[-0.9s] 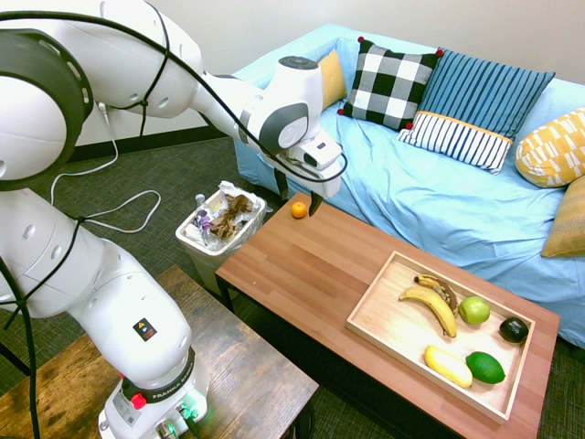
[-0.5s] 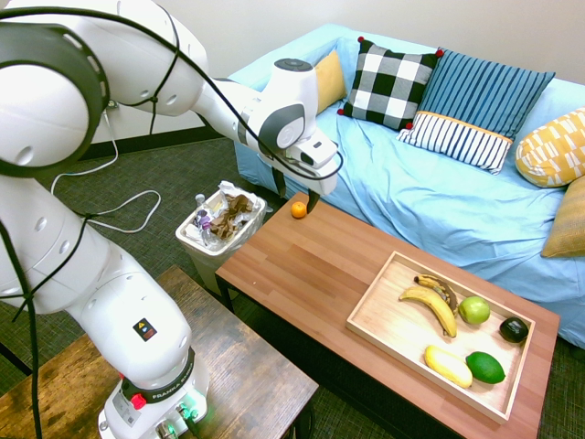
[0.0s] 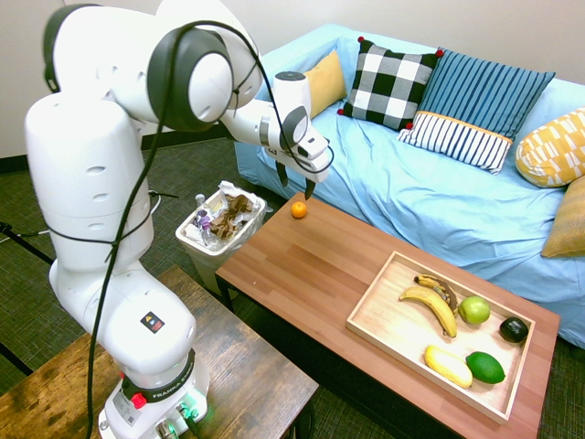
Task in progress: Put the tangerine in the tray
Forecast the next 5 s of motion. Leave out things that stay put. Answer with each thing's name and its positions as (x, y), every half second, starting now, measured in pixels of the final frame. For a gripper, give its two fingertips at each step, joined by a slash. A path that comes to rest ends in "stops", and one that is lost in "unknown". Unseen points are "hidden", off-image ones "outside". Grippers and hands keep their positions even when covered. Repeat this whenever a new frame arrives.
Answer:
small orange tangerine: (299, 209) (299, 209) (299, 209) (299, 209) (300, 209) (326, 195) (376, 235) (405, 279) (408, 311) stops
gripper: (308, 196)/(288, 183) (311, 201)/(293, 191) (308, 212)/(291, 202) (308, 217)/(291, 207) (305, 214)/(295, 208) (330, 199)/(322, 193) (386, 236)/(378, 227) (410, 295)/(404, 284) (407, 320)/(402, 309) (407, 317)/(401, 306) (406, 316)/(400, 304)

